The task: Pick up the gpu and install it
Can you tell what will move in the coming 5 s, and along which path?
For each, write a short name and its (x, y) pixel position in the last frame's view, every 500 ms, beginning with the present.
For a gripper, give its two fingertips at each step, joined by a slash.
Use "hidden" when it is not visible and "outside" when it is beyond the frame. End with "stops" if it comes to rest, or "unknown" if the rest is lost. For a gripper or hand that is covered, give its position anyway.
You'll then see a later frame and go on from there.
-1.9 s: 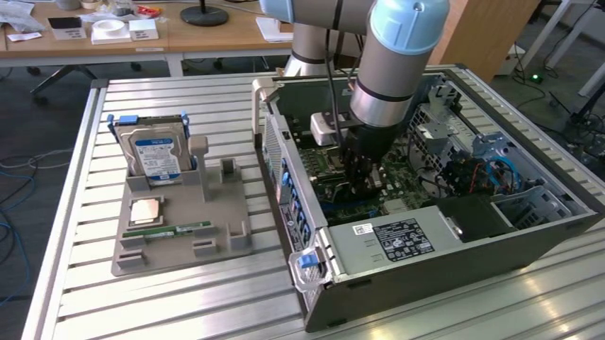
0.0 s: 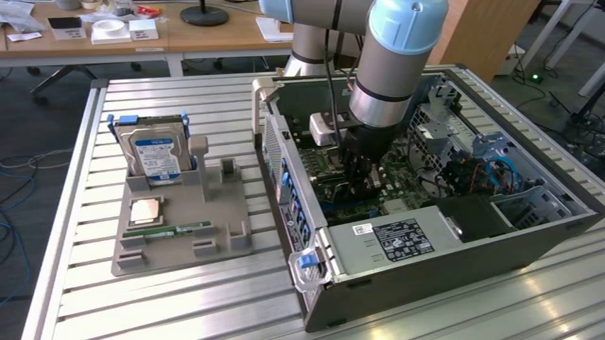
gripper: (345, 190)/(349, 197) (345, 190)/(349, 197) (345, 190)/(349, 197) (345, 190)/(348, 197) (345, 190)/(348, 197) (344, 189)/(349, 199) (343, 184)/(351, 202) (343, 181)/(353, 202) (345, 174)/(355, 195) (347, 167)/(358, 188) (349, 162)/(359, 183)

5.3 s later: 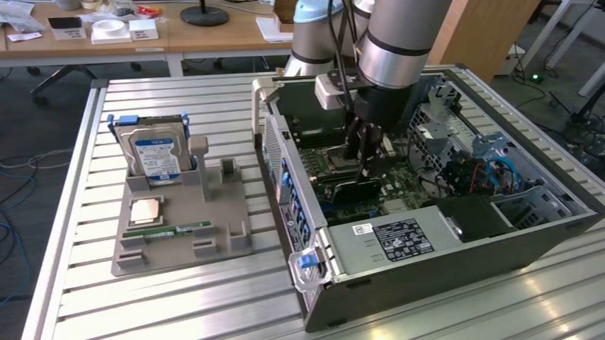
gripper: (350, 159)/(360, 180) (351, 153)/(363, 174) (352, 152)/(363, 173) (352, 152)/(363, 173) (352, 152)/(363, 173) (352, 154)/(362, 172) (354, 159)/(359, 168) (356, 163)/(357, 164) (357, 163)/(357, 163) (361, 163)/(361, 163) (361, 166)/(361, 166)

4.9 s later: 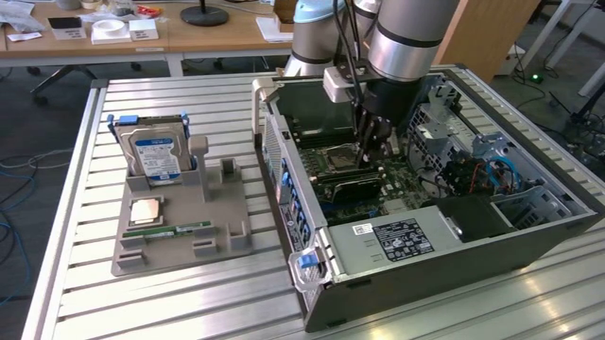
gripper: (361, 165)/(361, 166) (360, 169)/(360, 169) (358, 169)/(358, 169) (355, 169)/(355, 169) (354, 172)/(354, 172) (354, 173)/(354, 173) (353, 175)/(353, 175) (353, 176)/(353, 176) stops

